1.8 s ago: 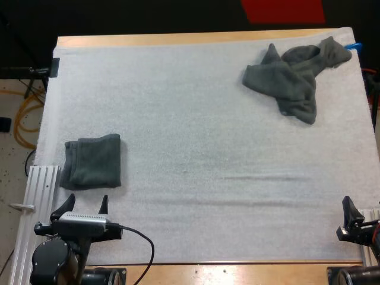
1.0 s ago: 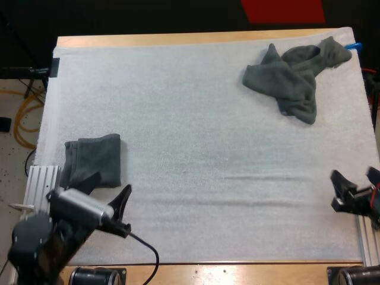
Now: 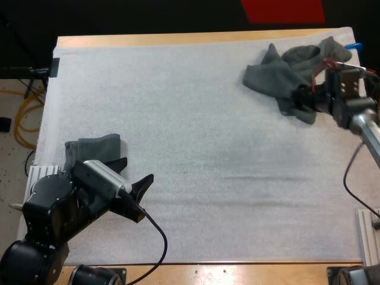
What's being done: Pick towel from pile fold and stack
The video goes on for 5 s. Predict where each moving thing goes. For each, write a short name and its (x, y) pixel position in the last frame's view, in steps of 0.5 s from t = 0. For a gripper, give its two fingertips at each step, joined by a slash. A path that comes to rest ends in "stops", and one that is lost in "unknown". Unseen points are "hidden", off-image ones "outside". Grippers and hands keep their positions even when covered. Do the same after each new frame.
dark gray towel: (284, 83) (284, 83) (291, 78) (293, 91) (253, 150) (225, 171) (208, 145) (203, 135) (201, 132) (201, 131) (204, 132)
robot's left gripper: (127, 163)/(151, 176) (129, 166)/(152, 176) (129, 166)/(152, 176) (129, 156)/(152, 167) (129, 166)/(152, 176) (129, 166)/(152, 176) (129, 166)/(152, 176) (130, 167)/(152, 178) stops
robot's right gripper: (301, 94)/(330, 91) (301, 93)/(310, 94) (310, 74)/(311, 74) (319, 48)/(319, 48) (262, 143)/(263, 143) (221, 146)/(221, 146) (198, 99)/(203, 96) (207, 110)/(229, 94) (259, 107)/(283, 98) (241, 124)/(258, 128) (246, 127)/(249, 128)

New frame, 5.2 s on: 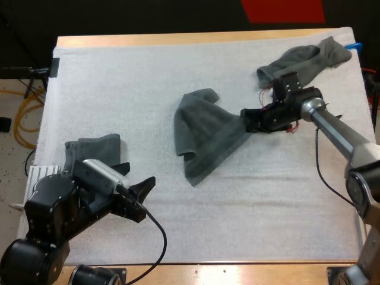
dark gray towel: (207, 133) (228, 144) (232, 146) (237, 149) (239, 150) (249, 138) (257, 157) (256, 192) (248, 190) (241, 176) (239, 174)
robot's left gripper: (131, 169)/(153, 179) (178, 179)/(196, 197) (204, 170)/(223, 185) (201, 178)/(219, 192) (211, 184)/(212, 185) (224, 149)/(224, 150) (214, 145)/(215, 146) (204, 193)/(205, 193) (197, 164)/(198, 164) (195, 133)/(196, 133) (187, 126)/(199, 128)
robot's right gripper: (254, 125)/(255, 125) (278, 153)/(279, 153) (287, 172)/(287, 172) (287, 170)/(287, 170) (287, 170)/(287, 170) (289, 148)/(290, 148) (307, 135)/(307, 135) (312, 187)/(312, 187) (297, 149)/(297, 149) (281, 133)/(281, 133) (263, 119)/(285, 120)

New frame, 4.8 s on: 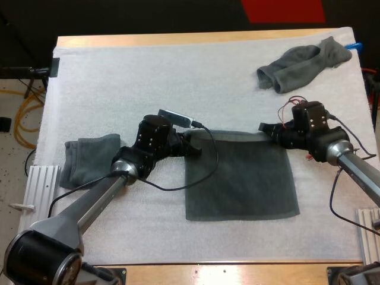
robot's left gripper: (192, 133)/(194, 133) (186, 110)/(202, 113) (154, 121)/(174, 127) (133, 179)/(155, 183) (142, 195)/(162, 198) (143, 192)/(163, 194) (159, 196)/(176, 199) (171, 203)/(188, 202) (192, 218)/(208, 217) (201, 214)/(207, 213) (197, 220)/(198, 220)
robot's right gripper: (274, 131)/(281, 132) (263, 101)/(290, 97) (291, 119)/(325, 110) (308, 191)/(342, 183) (287, 211)/(315, 213) (275, 206)/(300, 211) (294, 209)/(295, 209) (294, 209)/(295, 209) (294, 209)/(295, 209) (294, 209)/(295, 209) (296, 217)/(296, 217)

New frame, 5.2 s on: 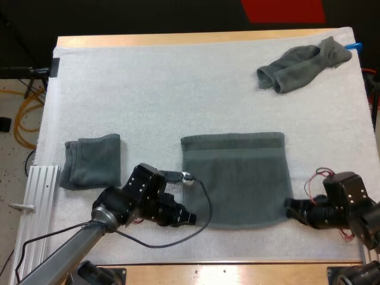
dark gray towel: (236, 180) (233, 165) (234, 159) (234, 156) (234, 155) (234, 155) (234, 155) (234, 155) (234, 155) (234, 155) (247, 155)
robot's left gripper: (196, 218)/(196, 218) (195, 175)/(195, 174) (199, 149)/(199, 149) (197, 147)/(198, 146) (193, 147)/(202, 140) (162, 131)/(179, 134) (135, 172)/(160, 178) (133, 174)/(157, 182) (133, 163)/(157, 174) (133, 166)/(157, 176) (136, 174)/(159, 180)
robot's right gripper: (292, 211)/(292, 211) (274, 164)/(274, 165) (291, 149)/(292, 149) (286, 143)/(286, 143) (269, 119)/(290, 125) (280, 113)/(310, 108) (295, 133)/(329, 124) (296, 145)/(328, 141) (291, 140)/(323, 136) (291, 124)/(318, 124) (270, 147)/(291, 149)

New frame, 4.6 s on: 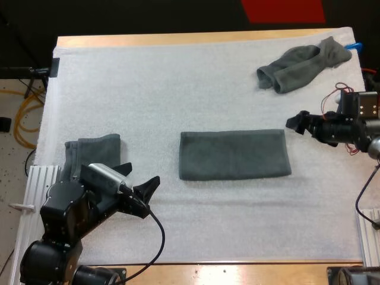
dark gray towel: (234, 155) (251, 155) (268, 155) (278, 155) (262, 156) (258, 156) stops
robot's left gripper: (134, 169)/(157, 178) (137, 175)/(159, 181) (142, 180)/(163, 186) (143, 185)/(163, 190) (144, 186)/(164, 192) (145, 187)/(165, 193) (145, 187)/(165, 193) (145, 180)/(164, 185) (170, 158)/(192, 158) (203, 151)/(226, 150) (223, 165)/(244, 158)
robot's right gripper: (291, 128)/(316, 129) (266, 148)/(286, 148) (278, 155)/(280, 155) (323, 145)/(324, 144) (264, 149)/(264, 149) (250, 149)/(253, 149) (230, 143)/(249, 139) (250, 143)/(271, 131) (281, 156)/(308, 139) (294, 177)/(321, 162) (295, 177)/(323, 161)

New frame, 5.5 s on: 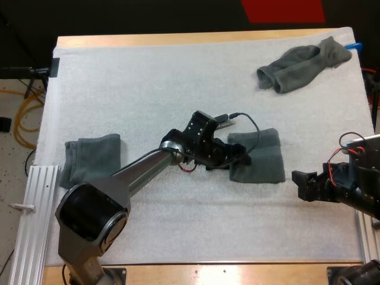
dark gray towel: (256, 157) (260, 157) (219, 149) (147, 135) (123, 143) (100, 150) (94, 155) stops
robot's left gripper: (238, 167)/(258, 158) (258, 168)/(266, 164) (235, 154)/(236, 154) (148, 134)/(149, 134) (96, 145)/(97, 145) (87, 149)/(90, 149) (46, 157)/(68, 156) (59, 134)/(84, 131) (86, 132)/(113, 135) (57, 130)/(85, 129) (48, 200)/(77, 199)
robot's right gripper: (295, 177)/(323, 162) (295, 177)/(323, 161) (298, 175)/(327, 160) (298, 175)/(327, 160) (297, 172)/(326, 157) (292, 177)/(320, 162) (290, 178)/(317, 163) (283, 166)/(309, 151) (287, 150)/(315, 140) (349, 146)/outside (371, 182)/outside

